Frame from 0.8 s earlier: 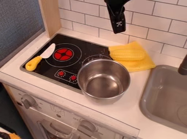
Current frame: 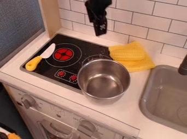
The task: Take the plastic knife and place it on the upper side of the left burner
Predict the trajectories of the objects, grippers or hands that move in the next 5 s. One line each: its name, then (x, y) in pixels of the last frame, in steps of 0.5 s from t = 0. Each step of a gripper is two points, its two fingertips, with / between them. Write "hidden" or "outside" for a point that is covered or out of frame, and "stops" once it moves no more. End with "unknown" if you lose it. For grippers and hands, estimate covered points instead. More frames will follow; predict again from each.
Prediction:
plastic knife with yellow handle: (40, 57) (40, 57) (40, 57) (40, 57) (40, 57) (40, 57) (40, 57) (40, 55) (43, 43) (52, 28) (68, 22)
black robot gripper: (101, 35)/(92, 22) (76, 39)/(62, 29) (51, 42)/(33, 35) (37, 53)/(18, 46) (38, 65)/(20, 58) (40, 68)/(25, 63) (40, 66)/(29, 61) (38, 64)/(29, 59) (39, 51)/(31, 44) (44, 34)/(38, 30) (56, 26)/(54, 22)

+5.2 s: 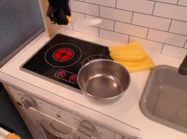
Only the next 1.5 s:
plastic knife with yellow handle: (75, 21) (79, 31) (82, 41) (82, 43)
black robot gripper: (62, 24)/(62, 20) (68, 33)/(69, 28) (70, 43)/(72, 38) (72, 45)/(73, 40)

